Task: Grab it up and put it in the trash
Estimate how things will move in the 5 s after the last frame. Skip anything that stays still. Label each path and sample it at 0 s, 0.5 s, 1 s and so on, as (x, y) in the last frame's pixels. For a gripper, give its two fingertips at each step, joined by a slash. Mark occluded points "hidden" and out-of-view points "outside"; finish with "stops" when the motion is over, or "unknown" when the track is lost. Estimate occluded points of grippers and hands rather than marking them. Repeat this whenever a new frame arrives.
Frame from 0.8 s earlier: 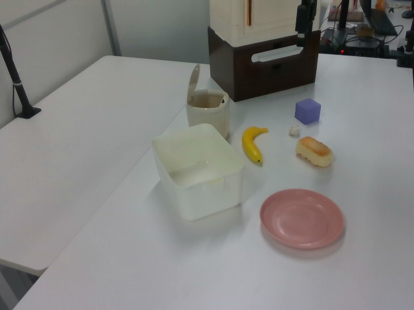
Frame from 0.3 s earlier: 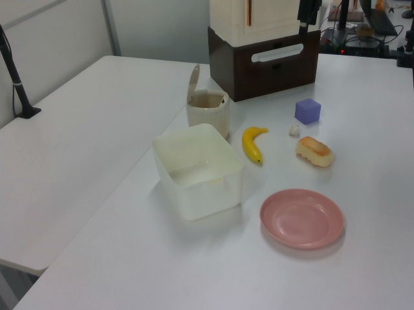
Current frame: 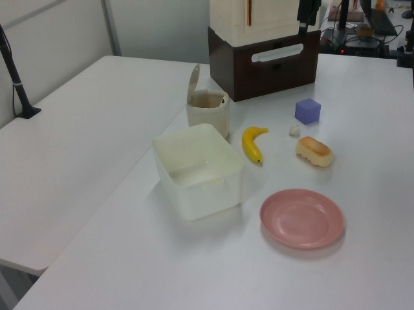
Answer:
small white crumpled paper ball: (294, 130) (294, 130) (294, 130) (294, 130) (294, 130) (294, 130) (294, 130) (294, 131) (292, 129) (262, 103) (225, 83)
gripper: (311, 25)/(302, 36) (310, 26)/(302, 36) (309, 34)/(301, 45) (309, 68)/(303, 79) (304, 87)/(297, 98) (296, 109)/(290, 121) (293, 121)/(289, 132) (295, 125)/(292, 135) (295, 129)/(295, 134) (267, 103)/(266, 107) (224, 73)/(220, 76)

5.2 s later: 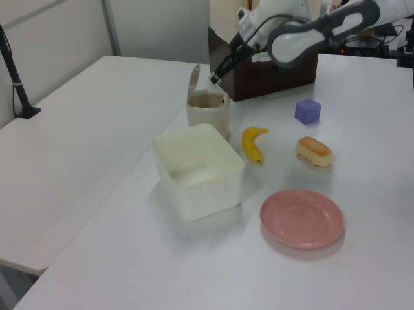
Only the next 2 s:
gripper: (217, 79)/(213, 82) (219, 75)/(205, 83) (282, 57)/(268, 66) (299, 50)/(285, 60) (300, 52)/(288, 62)

